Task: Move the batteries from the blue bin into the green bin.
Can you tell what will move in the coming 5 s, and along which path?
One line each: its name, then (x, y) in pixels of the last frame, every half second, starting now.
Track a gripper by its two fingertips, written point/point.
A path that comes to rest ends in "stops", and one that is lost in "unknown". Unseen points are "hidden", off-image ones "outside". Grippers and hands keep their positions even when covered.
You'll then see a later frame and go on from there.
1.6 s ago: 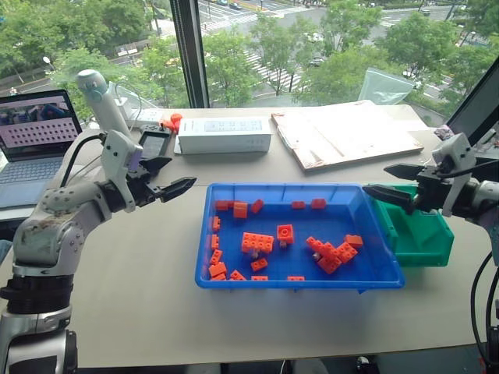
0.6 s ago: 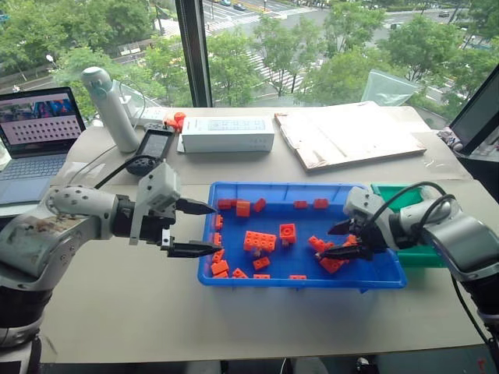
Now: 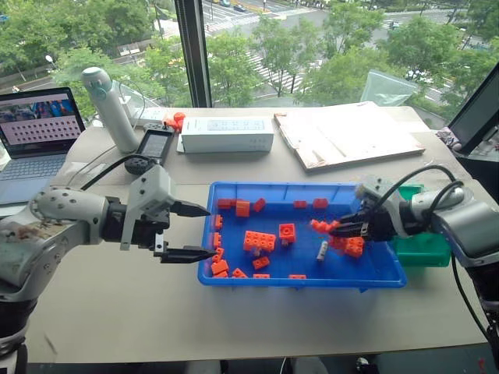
gray battery: (323, 250) (323, 250) (323, 250) (322, 248) (365, 222) (430, 190) hidden hidden hidden hidden hidden
gray battery: (284, 237) (284, 237) (284, 237) (284, 237) (284, 237) (284, 237) (284, 236) (284, 236) (285, 235) (285, 235) (299, 222)
stacked orange brick assembly: (330, 233) (329, 226) (329, 220) (328, 216) (328, 216) (328, 216) (328, 216) (328, 216) (328, 216) (328, 216) hidden
square orange brick: (285, 233) (285, 233) (285, 233) (285, 233) (285, 233) (285, 233) (287, 229) (291, 218) (296, 206) stops
right gripper: (334, 221)/(327, 233) (330, 228)/(323, 244) (326, 234)/(319, 255) (325, 237)/(318, 260) (371, 214)/(358, 233) (407, 188)/(390, 208) (350, 194)/(340, 217) (325, 196)/(318, 215) (301, 199)/(296, 213) (293, 204)/(286, 225) (293, 209)/(289, 230)

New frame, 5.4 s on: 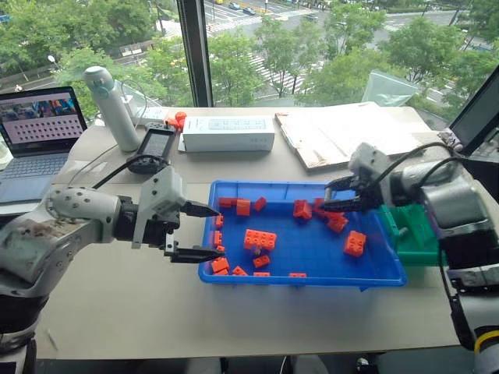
gray battery: (327, 196) hidden (395, 221) (395, 221) (395, 221) hidden hidden (395, 221) stops
gray battery: (255, 248) (255, 248) (255, 248) (255, 248) (252, 243) (252, 243) (250, 244) (249, 245) (254, 243) (260, 244) (270, 232)
large orange eight-stud brick: (257, 242) (257, 242) (257, 242) (257, 242) (266, 222) (270, 212) (269, 215) stops
small orange brick: (259, 263) (259, 263) (259, 263) (259, 263) (254, 251) (254, 251) (258, 245) (263, 238) (275, 242) (289, 246) (294, 247)
left gripper: (221, 213)/(225, 253) (232, 213)/(239, 251) (214, 218)/(221, 256) (204, 218)/(211, 256) (204, 217)/(211, 256) (203, 217)/(211, 256) (203, 217)/(211, 256) (203, 217)/(211, 256) (205, 218)/(211, 257) (207, 218)/(212, 257) (211, 216)/(216, 255)
right gripper: (325, 186)/(319, 206) (411, 179)/(391, 204) (296, 196)/(292, 226) (267, 228)/(262, 256) (275, 215)/(266, 231) (271, 200)/(261, 225) (260, 217)/(252, 236) (249, 233)/(243, 248) (254, 230)/(249, 243) (257, 222)/(250, 240) (268, 218)/(261, 235)

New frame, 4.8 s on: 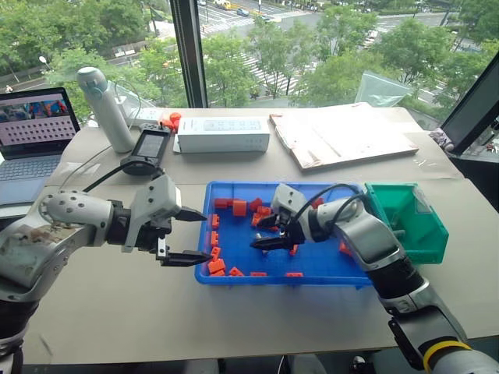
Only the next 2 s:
gray battery: (398, 233) (398, 233) (398, 233) (398, 233) (403, 252)
gray battery: (261, 243) (283, 215) (329, 191) (399, 217) (413, 251)
left gripper: (208, 218)/(213, 257) (215, 213)/(220, 252) (230, 202)/(236, 241) (267, 173)/(276, 210) (236, 163)/(251, 197)
right gripper: (256, 225)/(249, 245) (286, 207)/(279, 220) (340, 192)/(332, 200) (419, 208)/(408, 216) (454, 153)/(431, 165)

